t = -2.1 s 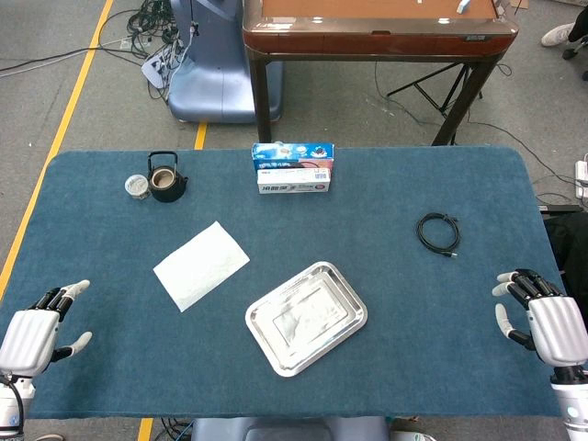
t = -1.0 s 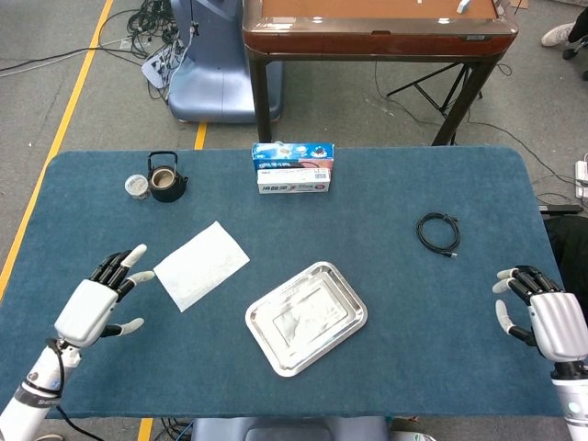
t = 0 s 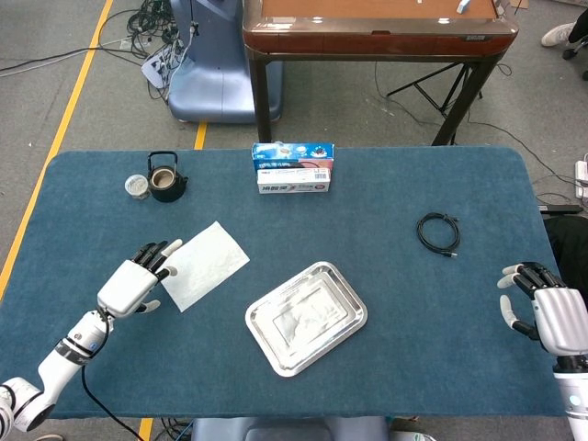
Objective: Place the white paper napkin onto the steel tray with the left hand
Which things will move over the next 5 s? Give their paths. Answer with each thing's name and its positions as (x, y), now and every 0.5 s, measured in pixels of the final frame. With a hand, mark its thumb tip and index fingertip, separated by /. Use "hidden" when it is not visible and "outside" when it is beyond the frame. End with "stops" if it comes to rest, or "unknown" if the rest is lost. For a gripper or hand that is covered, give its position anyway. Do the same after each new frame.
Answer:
white paper napkin: (200, 266) (200, 266) (200, 266) (200, 266) (200, 266) (200, 266) (201, 265) (202, 262) (203, 263) (212, 275) (232, 308)
left robot hand: (159, 302)/(175, 273) (155, 304)/(169, 277) (157, 303)/(167, 277) (157, 302)/(166, 277) (162, 302)/(170, 277) (167, 301)/(174, 277) (171, 297)/(178, 278) (173, 289)/(178, 279) (173, 287)/(177, 283) (183, 291)/(186, 289) (198, 313)/(204, 311)

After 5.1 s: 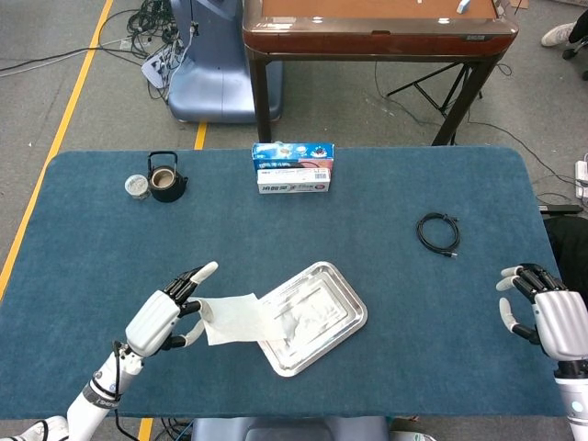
white paper napkin: (239, 319) (254, 333) (270, 336) (274, 323) (282, 324) (292, 322) (305, 318) stops
left robot hand: (203, 321)/(210, 319) (220, 343)/(225, 342) (238, 341)/(243, 340) (243, 329)/(248, 328) (250, 334)/(255, 333) (253, 342)/(264, 327) (251, 350)/(273, 313) (226, 337)/(247, 297) (167, 325)/(179, 282) (121, 325)/(123, 280) (99, 328)/(96, 283)
right robot hand: (503, 299)/(497, 288) (504, 299)/(499, 287) (513, 296)/(507, 284) (526, 293)/(520, 281) (531, 293)/(525, 281) (529, 299)/(525, 285) (526, 305)/(525, 288) (528, 304)/(528, 288) (528, 302)/(529, 286) (525, 303)/(526, 287) (521, 305)/(522, 289)

